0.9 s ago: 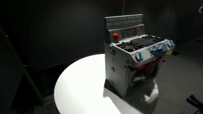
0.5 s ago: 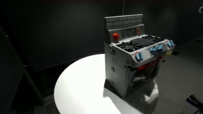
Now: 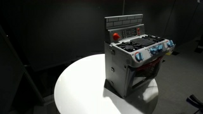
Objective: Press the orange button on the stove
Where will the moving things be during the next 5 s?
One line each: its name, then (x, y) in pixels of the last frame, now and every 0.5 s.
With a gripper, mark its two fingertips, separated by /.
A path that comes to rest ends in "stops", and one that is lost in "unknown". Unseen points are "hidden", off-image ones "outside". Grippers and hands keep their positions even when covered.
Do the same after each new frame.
black robot gripper: (197, 52)/(202, 48) (178, 35)/(186, 29) (165, 30)/(174, 26) (153, 26)/(163, 23) (146, 27)/(157, 24) (143, 28)/(154, 25) (141, 30)/(151, 26) (139, 30)/(149, 27) (139, 30)/(150, 27) (142, 31)/(153, 27) (150, 32)/(160, 29)

